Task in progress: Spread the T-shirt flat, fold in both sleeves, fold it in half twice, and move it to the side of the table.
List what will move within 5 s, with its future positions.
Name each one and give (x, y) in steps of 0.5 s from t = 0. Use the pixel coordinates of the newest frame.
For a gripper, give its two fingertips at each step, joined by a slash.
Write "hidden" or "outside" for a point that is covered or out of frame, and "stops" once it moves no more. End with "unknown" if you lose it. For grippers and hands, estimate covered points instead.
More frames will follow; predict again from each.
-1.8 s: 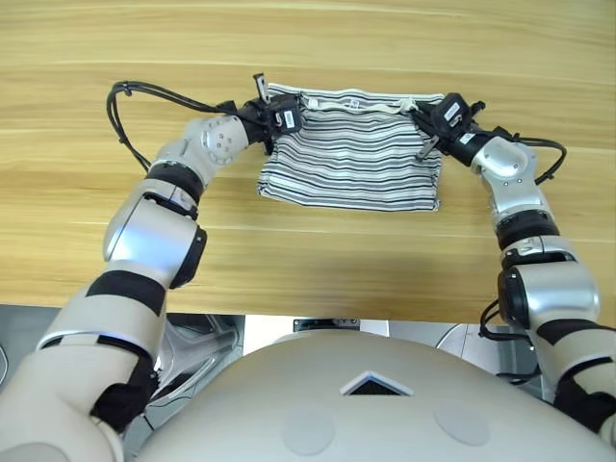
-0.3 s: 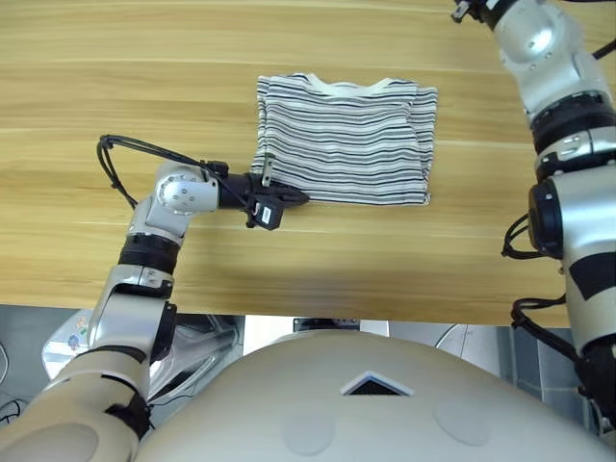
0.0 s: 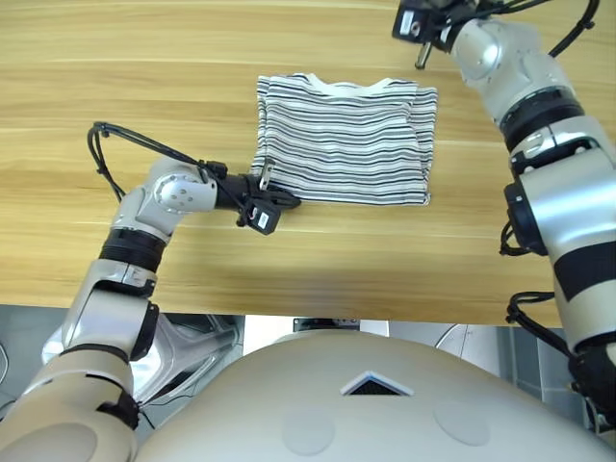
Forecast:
black and white striped T-shirt: (345, 142) (345, 146) (344, 183) (337, 213) stops
left gripper: (300, 200)/(300, 203) (300, 203)/(300, 206) (284, 185)/(284, 189) (280, 159)/(279, 162) (290, 92)/(289, 99) (277, 113)/(274, 134) (273, 180)/(260, 216) (269, 246)/(245, 297) (282, 255)/(261, 302) (295, 264)/(277, 305) (295, 275)/(285, 294)
right gripper: (408, 8)/(406, 13) (401, 112)/(399, 116) (398, 170)/(398, 174) (392, 243)/(393, 248) (427, 188)/(426, 193) (451, 151)/(445, 167) (442, 190)/(439, 227) (434, 229)/(432, 287) (415, 230)/(414, 288) (398, 227)/(398, 286) (393, 246)/(398, 279)

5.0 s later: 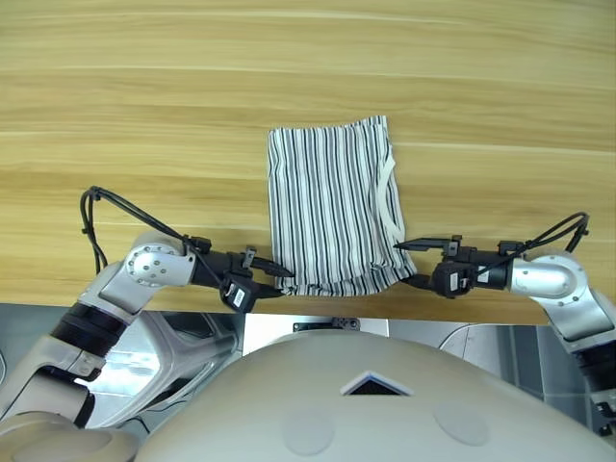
black and white striped T-shirt: (338, 210) (337, 208) (345, 226) (350, 233) (353, 231) (354, 222) (355, 211) (358, 204) (362, 200) (367, 193) (371, 185)
left gripper: (295, 275)/(285, 294) (294, 276)/(291, 284) (274, 276)/(270, 284) (272, 261)/(268, 270) (281, 236)/(278, 246) (296, 190)/(293, 200) (311, 157)/(308, 167) (319, 145)/(318, 157) (321, 136)/(324, 155) (314, 115)/(329, 152) (302, 106)/(329, 154)
right gripper: (393, 246)/(398, 279) (396, 257)/(403, 269) (404, 282)/(415, 297) (409, 284)/(420, 300) (413, 271)/(421, 288) (421, 238)/(425, 253) (423, 210)/(424, 224) (422, 202)/(419, 214) (426, 195)/(418, 208) (445, 166)/(423, 189) (470, 155)/(430, 188)

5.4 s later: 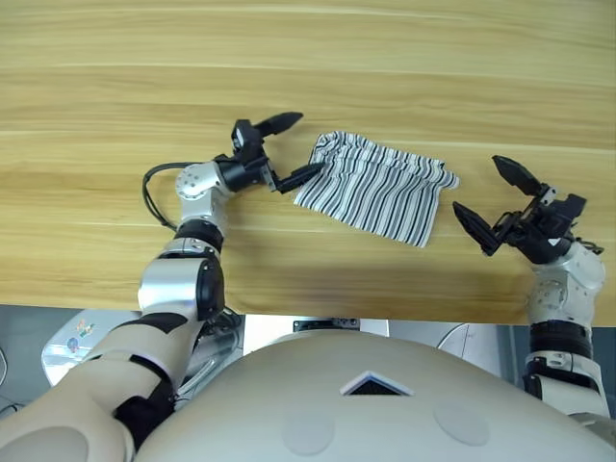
black and white striped T-shirt: (373, 188) (373, 188) (373, 188) (373, 188) (373, 190) (372, 204) (371, 217) (371, 225) stops
left gripper: (303, 115)/(324, 165) (305, 109)/(317, 149) (329, 136)/(333, 151) (353, 172)/(352, 175) (365, 187)/(364, 190) (361, 186)/(359, 189) (357, 185)/(355, 189) (323, 155)/(321, 159) (286, 97)/(286, 100) (281, 87)/(281, 90) (280, 103)/(281, 106)
right gripper: (493, 157)/(453, 202) (427, 147)/(402, 183) (380, 159)/(374, 169) (378, 172)/(378, 176) (371, 199)/(371, 203) (371, 213)/(371, 217) (371, 227)/(371, 230) (371, 234)/(371, 238) (389, 206)/(389, 209) (384, 202)/(384, 205) (349, 206)/(349, 209)

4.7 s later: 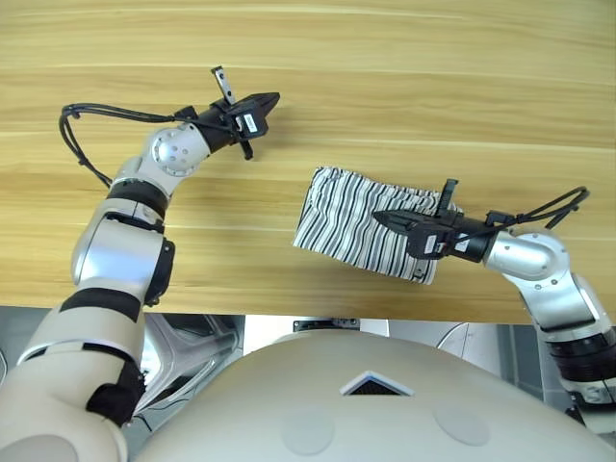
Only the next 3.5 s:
black and white striped T-shirt: (371, 225) (371, 225) (381, 209) (438, 139) stops
left gripper: (279, 93)/(280, 96) (281, 110)/(282, 113) (278, 107)/(280, 110) (260, 102)/(262, 105) (236, 88)/(239, 90) (213, 74)/(217, 76) (212, 67)/(216, 68) (212, 61)/(216, 62)
right gripper: (372, 213)/(372, 216) (333, 202)/(334, 205) (357, 175)/(357, 178) (474, 103)/(470, 106) (478, 70)/(474, 72) (482, 37)/(477, 38) (409, 61)/(405, 63) (351, 80)/(347, 82)

